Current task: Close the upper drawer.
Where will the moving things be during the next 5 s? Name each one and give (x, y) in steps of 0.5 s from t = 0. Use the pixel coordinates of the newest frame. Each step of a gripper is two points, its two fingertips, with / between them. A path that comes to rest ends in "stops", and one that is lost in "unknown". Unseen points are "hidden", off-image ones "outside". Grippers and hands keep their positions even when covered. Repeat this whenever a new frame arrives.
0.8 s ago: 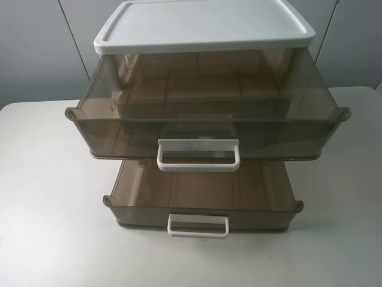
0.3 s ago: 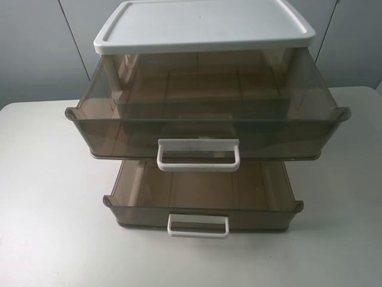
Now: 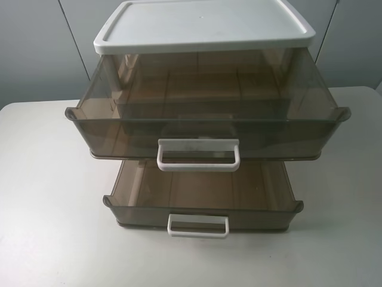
translucent brown drawer with white handle: (206, 103) (206, 103) (206, 103) (206, 103) (206, 103) (206, 103) (206, 103) (206, 103) (206, 100) (204, 88) (204, 77)
black robot gripper: outside outside outside outside outside outside (201, 181)/(211, 104) (191, 241)/(196, 173) (199, 227)/(201, 163) (198, 197)/(200, 140) (196, 169)/(198, 117)

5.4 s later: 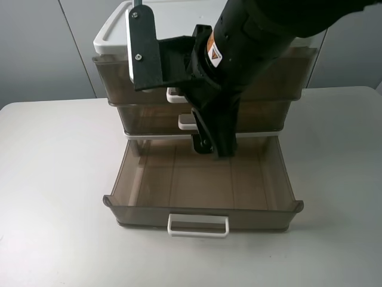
black robot gripper: (194, 148)/(196, 100) (183, 137)/(188, 91) (170, 133)/(180, 87) (204, 94)/(224, 33) outside outside outside outside outside outside outside

